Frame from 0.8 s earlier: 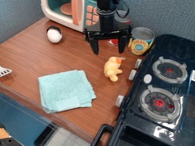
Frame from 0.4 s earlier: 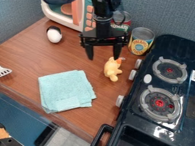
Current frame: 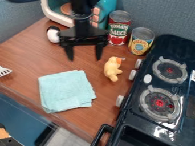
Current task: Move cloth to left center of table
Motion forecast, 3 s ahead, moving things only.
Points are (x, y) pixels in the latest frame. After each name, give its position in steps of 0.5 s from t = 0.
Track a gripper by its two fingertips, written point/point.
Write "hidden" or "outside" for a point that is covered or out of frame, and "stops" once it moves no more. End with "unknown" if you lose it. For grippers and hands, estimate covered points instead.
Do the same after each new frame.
light blue cloth: (66, 91) (65, 91) (65, 90) (53, 74) (36, 56) (29, 52) (23, 48)
black robot gripper: (71, 61)/(99, 60) (54, 84)/(80, 83) (51, 95)/(75, 94) (40, 77)/(62, 74) (26, 60)/(46, 55) (18, 52)/(39, 47) (10, 44)/(31, 38)

